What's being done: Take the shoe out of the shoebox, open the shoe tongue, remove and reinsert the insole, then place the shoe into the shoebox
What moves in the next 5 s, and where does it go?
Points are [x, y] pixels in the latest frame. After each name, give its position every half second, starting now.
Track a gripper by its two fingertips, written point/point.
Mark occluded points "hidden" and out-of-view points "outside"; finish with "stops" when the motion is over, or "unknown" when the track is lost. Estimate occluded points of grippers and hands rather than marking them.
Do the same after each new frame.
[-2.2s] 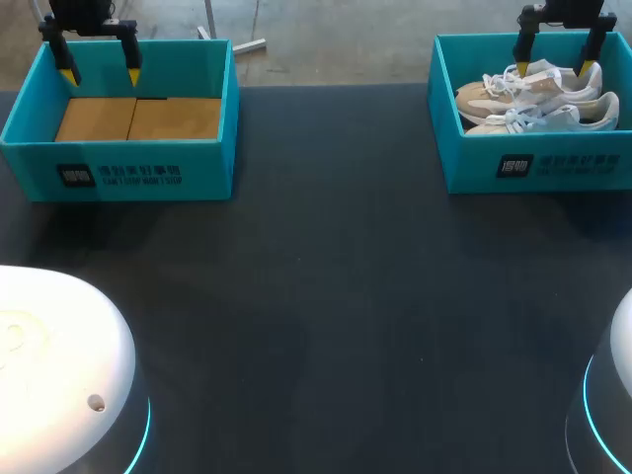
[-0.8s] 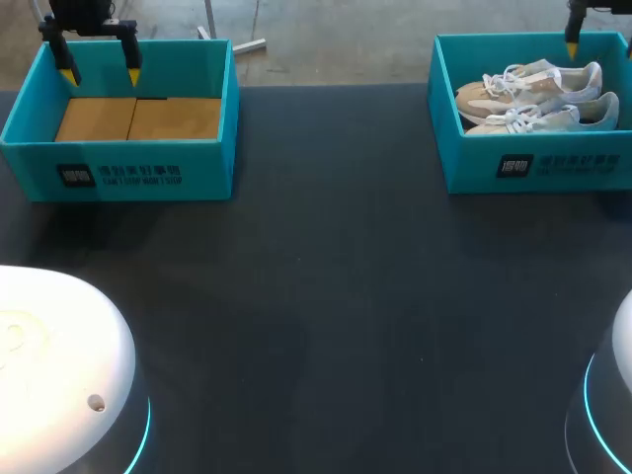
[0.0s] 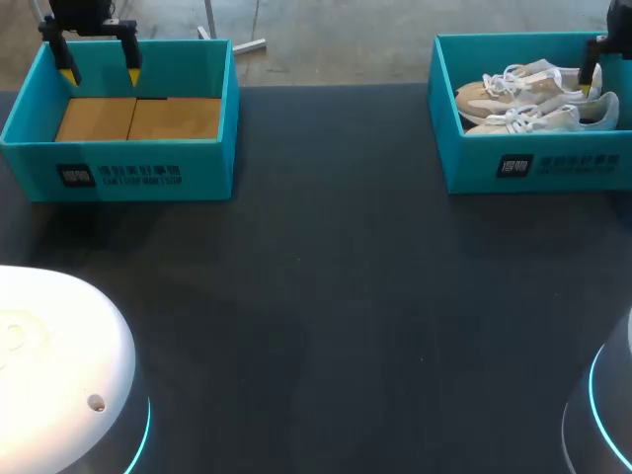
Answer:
cream sneaker with white laces: [545, 126] [545, 126] [545, 126] [545, 126] [546, 126] [547, 121] [552, 100] [557, 72] [556, 66] [540, 77] [520, 90]
robot's right gripper: [588, 95]/outside [586, 105]/[630, 106] [597, 110]/[625, 111] [596, 117]/[622, 118] [597, 127]/[618, 127] [607, 127]/[612, 127] [629, 97]/outside outside outside outside [624, 77]/[630, 78]

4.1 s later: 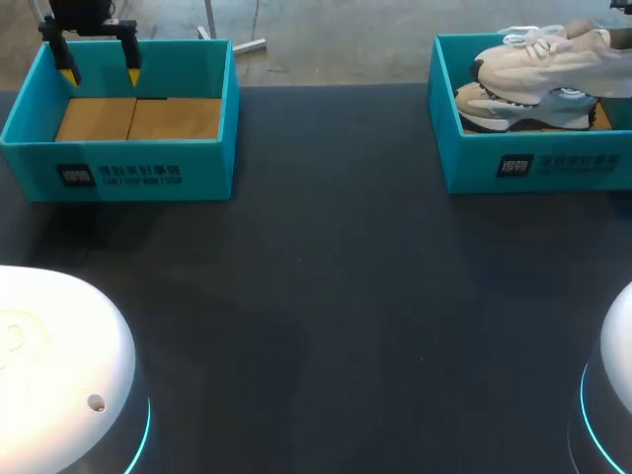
cream sneaker with white laces: [556, 66] [536, 79] [516, 92] [497, 106] [455, 145] [418, 178] [378, 223] [358, 252] [342, 258] [330, 279] [322, 298]
robot's right gripper: outside outside [619, 82]/[626, 83] [590, 104]/[597, 105] [553, 137]/[560, 138] [521, 171]/[528, 171] [484, 208]/[491, 209] [463, 237]/[470, 238] [451, 239]/[458, 239] [430, 256]/[436, 256] [416, 279]/[422, 279]

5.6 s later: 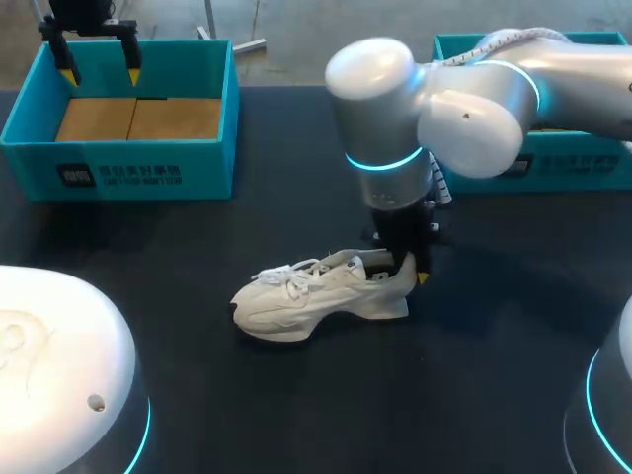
robot's right gripper: [414, 279]/[420, 280] [407, 277]/[428, 279] [387, 260]/[440, 264] [358, 255]/[414, 250] [350, 248]/[399, 227] [361, 243]/[392, 210] [368, 245]/[389, 211] [396, 247]/[404, 210] [410, 255]/[407, 213] [411, 256]/[408, 215] [423, 264]/[419, 221]

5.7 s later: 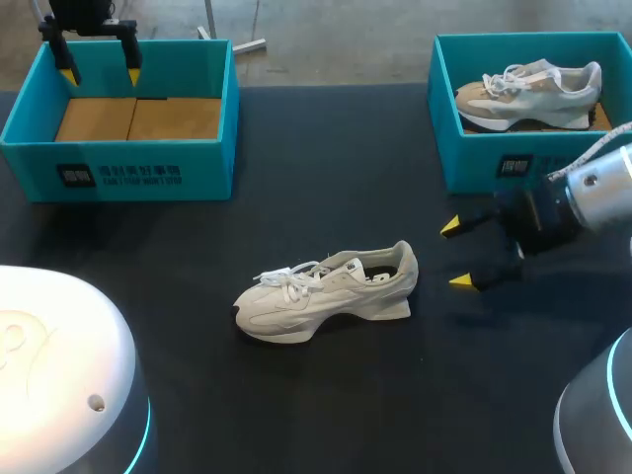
robot's right gripper: [453, 282]/[445, 238] [447, 291]/[443, 245] [444, 295]/[441, 249] [436, 297]/[433, 253] [425, 304]/[424, 260] [411, 305]/[407, 261] [399, 311]/[393, 269] [385, 311]/[380, 269] [381, 310]/[377, 271] [383, 307]/[385, 268] [395, 309]/[397, 271]

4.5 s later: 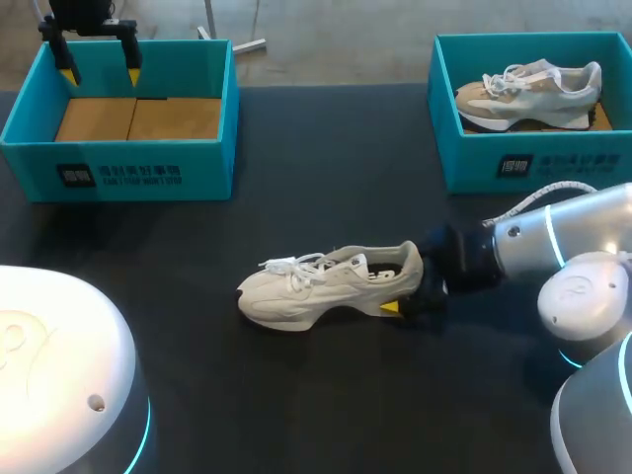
robot's left gripper: [81, 82]/[132, 81] [81, 82]/[132, 81] [81, 82]/[132, 81] [88, 87]/[139, 87] [132, 98]/[185, 100] [176, 119]/[231, 119] [209, 160]/[265, 160] [252, 199]/[308, 200] [277, 231]/[331, 234] [306, 235]/[359, 240] [330, 241]/[381, 250]
robot's right gripper: [383, 307]/[385, 268] [395, 309]/[397, 271] stops

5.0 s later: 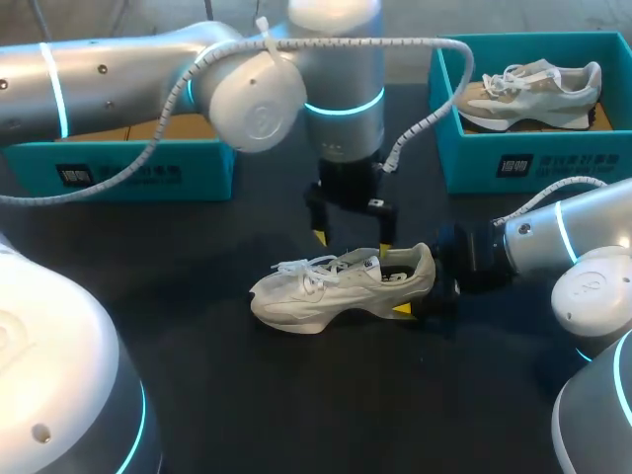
robot's left gripper: [330, 241]/[381, 250] [341, 254]/[390, 266] [333, 263]/[382, 275] [306, 260]/[358, 267] [318, 256]/[345, 259] [333, 254]/[336, 254] [300, 257]/[303, 257] [278, 274]/[280, 274] [263, 293]/[275, 291] [246, 280]/[297, 277] [271, 229]/[324, 239]

